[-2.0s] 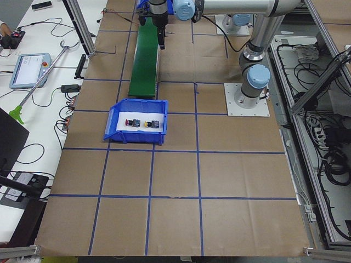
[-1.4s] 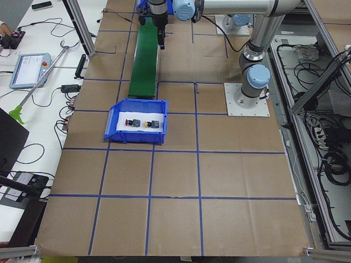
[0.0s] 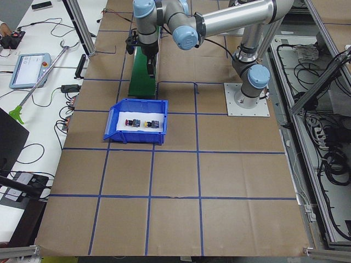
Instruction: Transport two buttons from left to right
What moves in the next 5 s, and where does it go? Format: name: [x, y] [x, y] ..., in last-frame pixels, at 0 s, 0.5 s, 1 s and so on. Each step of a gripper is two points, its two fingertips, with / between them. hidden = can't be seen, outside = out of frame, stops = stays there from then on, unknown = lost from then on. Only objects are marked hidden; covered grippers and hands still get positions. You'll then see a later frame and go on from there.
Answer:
yellow push button: [152, 124] [152, 124] [152, 124] [152, 124] [152, 124] [152, 124] [152, 123] [148, 113] [144, 95] [141, 76] [138, 63]
robot's left gripper: [153, 75]/[154, 63] [148, 106]/[149, 92] [146, 117]/[147, 102] [148, 125]/[149, 112] [152, 130]/[153, 117] [153, 130]/[153, 119] [153, 126]/[154, 120] [151, 117]/[151, 111] [140, 95]/[142, 89] [137, 73]/[139, 68] [139, 66]/[141, 62]

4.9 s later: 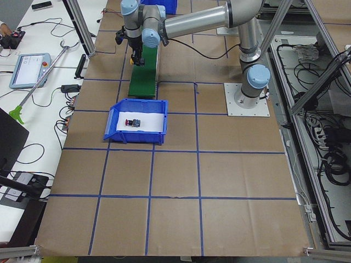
yellow push button: [138, 61] [140, 68] [141, 72] [141, 71] [142, 69] hidden hidden hidden hidden [144, 57] [144, 55]
robot's left gripper: [139, 66]/[141, 61] [141, 72]/[142, 68] [142, 76]/[144, 71] [140, 69]/[144, 60] [141, 56]/[145, 46] [134, 68]/[138, 57] [123, 92]/[127, 79] [119, 109]/[123, 95] [120, 120]/[124, 106] [125, 127]/[129, 113] [131, 129]/[133, 116]

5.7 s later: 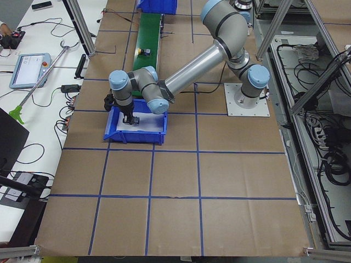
yellow push button: [144, 52] hidden hidden [145, 46] [145, 45] hidden hidden hidden hidden hidden [146, 30]
red push button: [132, 121] [136, 108] [137, 91] [137, 75] [139, 66] [142, 68] [142, 75] [143, 78] [143, 77] [143, 76] [143, 73]
robot's left gripper: [131, 124]/[132, 118] [137, 113]/[138, 107] [135, 97]/[136, 91] [135, 73]/[137, 68] [140, 64]/[141, 60] [141, 70]/[143, 66] [142, 80]/[143, 76] [142, 81]/[143, 77] [139, 81]/[141, 73] [139, 71]/[142, 60] [150, 59]/[151, 48]
robot's right gripper: outside outside outside [154, 2]/outside [150, 6]/outside [149, 11]/[150, 5] [148, 12]/[149, 5] [147, 14]/[149, 8] [145, 16]/[147, 10] [143, 20]/[145, 14] [143, 23]/[146, 17]

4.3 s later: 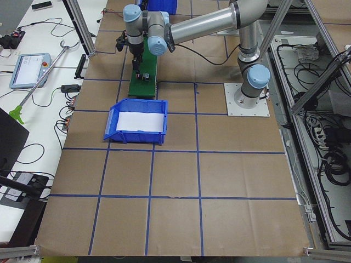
red push button: [143, 77] [143, 74] [143, 71] [144, 68] [144, 66] [144, 64] [144, 62] [145, 59] [145, 57] [145, 55] [146, 53]
robot's left gripper: [138, 76]/[141, 65] [146, 61]/[148, 51] [158, 55]/[159, 44] [166, 50]/[166, 39] stops
robot's right gripper: [143, 19]/[145, 13] [143, 22]/[145, 16] [144, 24]/[146, 18] [145, 28]/[147, 22] [146, 32]/[148, 27] [147, 24]/[147, 21] outside outside outside [162, 0]/outside [166, 4]/[166, 2]

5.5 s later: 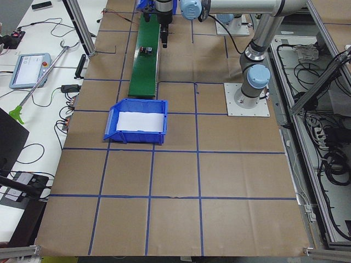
red push button: [146, 50] [146, 48] [146, 46] [147, 43] [147, 41] [147, 39] [147, 37] [147, 36] [148, 33] [148, 31] [148, 29]
robot's right gripper: [167, 5]/[167, 3] [164, 2]/outside outside outside outside [144, 9]/[146, 3] [145, 20]/[147, 14] [145, 20]/[148, 13] [146, 20]/[148, 13] [148, 23]/[150, 17] [146, 27]/[149, 21]

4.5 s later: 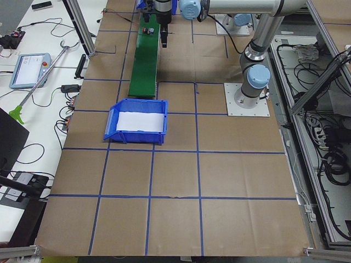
robot's right gripper: [148, 23]/[150, 17] [146, 27]/[149, 21] [147, 32]/[150, 25] [149, 24]/[150, 20] outside outside outside [154, 2]/outside [154, 4]/[153, 0] outside outside

